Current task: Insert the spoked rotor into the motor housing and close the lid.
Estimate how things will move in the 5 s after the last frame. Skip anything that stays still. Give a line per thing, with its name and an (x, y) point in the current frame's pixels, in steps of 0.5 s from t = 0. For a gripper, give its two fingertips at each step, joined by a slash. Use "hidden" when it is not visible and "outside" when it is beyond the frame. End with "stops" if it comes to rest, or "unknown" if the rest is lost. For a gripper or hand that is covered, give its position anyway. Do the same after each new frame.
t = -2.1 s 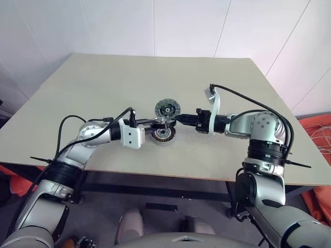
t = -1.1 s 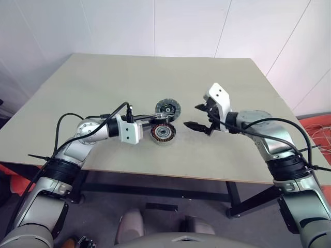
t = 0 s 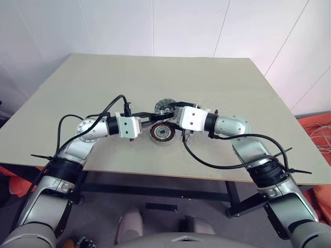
spoked rotor: (161, 116) (162, 116) (163, 114) (166, 111) (165, 115) (161, 123) (158, 123) (158, 126) (158, 129) (158, 131) (158, 132)
left gripper: (157, 114)/(156, 121) (156, 112)/(157, 123) (153, 109)/(155, 129) (136, 102)/(137, 119) (116, 95)/(114, 100) (115, 96)/(113, 101) (115, 95)/(113, 99) stops
right gripper: (165, 121)/(169, 104) (169, 116)/(171, 109) (170, 114)/(171, 107) (172, 112)/(174, 105) (172, 116)/(174, 110) (168, 124)/(170, 118) (163, 124)/(165, 117) (163, 128)/(167, 116) (162, 133)/(168, 115) (166, 134)/(172, 113) (173, 130)/(182, 110)

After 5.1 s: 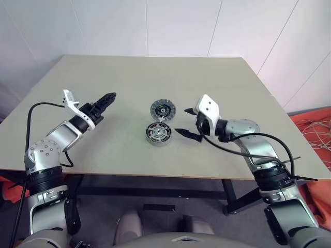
spoked rotor: (158, 132) (160, 132) (159, 132) (159, 132) (158, 132) (158, 132) (158, 132) (158, 132) (160, 131) (167, 131) hidden
round motor housing: (158, 134) (160, 134) (159, 134) (159, 134) (158, 134) (158, 134) (158, 134) (158, 134) (159, 132) (167, 132) hidden
round grey motor lid: (163, 110) (164, 110) (164, 110) (164, 110) (163, 110) (163, 110) (163, 110) (163, 110) (170, 110) (182, 112) hidden
left gripper: (116, 93)/(114, 98) (110, 106)/(119, 113) (114, 116)/(125, 131) (119, 120)/(128, 138) (116, 121)/(126, 136) (115, 120)/(125, 134) (115, 119)/(125, 134) (115, 119)/(126, 134) stops
right gripper: (174, 129)/(184, 110) (161, 122)/(167, 116) (158, 125)/(160, 123) (161, 131)/(163, 125) (171, 136)/(173, 121) (181, 141)/(172, 122) (185, 141)/(167, 127) (183, 138)/(166, 128) (180, 131)/(170, 122) (181, 128)/(176, 122) (181, 134)/(179, 126)

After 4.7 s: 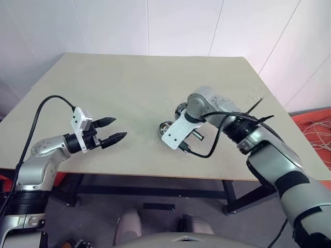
round grey motor lid: (187, 113) hidden hidden (187, 125) (187, 125) (187, 125) (186, 124) (175, 123) (167, 128) stops
left gripper: (116, 119)/(127, 133) (118, 119)/(128, 133) (118, 119)/(129, 133) (119, 118)/(130, 132) (117, 115)/(129, 127) (115, 115)/(128, 126) (119, 114)/(131, 126) (120, 114)/(132, 126) (120, 114)/(132, 126) (121, 118)/(132, 130) (124, 126)/(135, 139)
right gripper: (184, 129)/(178, 123) (179, 137)/(179, 129) (176, 142)/(178, 131) (177, 127)/(178, 123) (207, 106)/(209, 104) (221, 118)/(224, 117) (198, 126)/(201, 125) (178, 122)/(180, 121) (164, 124)/(166, 123) (161, 123)/(163, 122) (161, 125)/(166, 116)

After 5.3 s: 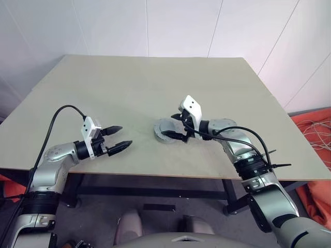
left gripper: (123, 127)/(132, 141) (123, 127)/(133, 141) (123, 127)/(133, 141) (123, 127)/(133, 141) (124, 127)/(134, 141) (126, 126)/(135, 139) (133, 120)/(141, 131) (140, 115)/(146, 123) (150, 119)/(152, 121) (156, 121)/(157, 122) (159, 121)/(160, 122)

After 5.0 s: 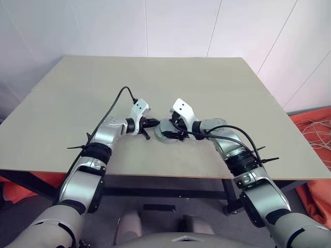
round motor housing: (168, 132) (168, 132) (169, 133) (170, 133) (172, 134) (173, 133) (172, 130) (170, 126) (168, 117) (159, 114) (151, 114)
round grey motor lid: (168, 129) (168, 130) (169, 131) (170, 131) (172, 131) (173, 130) (172, 127) (170, 123) (168, 115) (159, 112) (151, 113)
left gripper: (159, 121)/(160, 122) (160, 123)/(160, 124) (161, 125)/(162, 126) (162, 125)/(163, 126) (162, 126)/(163, 127) (162, 126)/(162, 127) (157, 120)/(158, 121) (151, 112)/(152, 113) (138, 103)/(140, 108) (137, 101)/(141, 112) (141, 104)/(144, 115)
right gripper: (161, 133)/(169, 120) (161, 134)/(169, 120) (159, 135)/(168, 120) (168, 122)/(179, 110) (176, 119)/(185, 125) (176, 123)/(185, 137) (176, 124)/(182, 135) (177, 123)/(180, 131) (175, 115)/(178, 122) (168, 112)/(171, 119) (162, 113)/(165, 119)

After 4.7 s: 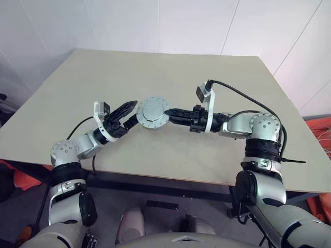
round motor housing: (154, 114) (150, 115) (147, 115) (143, 113) (120, 104) (94, 98) (98, 103) (101, 107) (104, 110) (106, 114) (107, 114)
round grey motor lid: (154, 112) (150, 113) (147, 114) (143, 112) (120, 103) (94, 96) (97, 101) (100, 105) (104, 109) (106, 112) (107, 112)
left gripper: (138, 101)/(142, 115) (143, 105)/(144, 115) (147, 108)/(146, 115) (143, 106)/(142, 113) (119, 96)/(119, 104) (92, 90)/(94, 98) (95, 96)/(98, 103) (97, 100)/(101, 107) (97, 98)/(103, 112) (99, 112)/(109, 110) (107, 93)/(127, 90)
right gripper: (164, 112)/(167, 118) (160, 113)/(163, 119) (157, 111)/(161, 118) (160, 106)/(166, 115) (167, 107)/(172, 113) (168, 112)/(170, 113) (168, 113)/(169, 114) (167, 114)/(168, 115) (167, 114)/(168, 115) (167, 114)/(169, 115) (181, 110)/(194, 105)

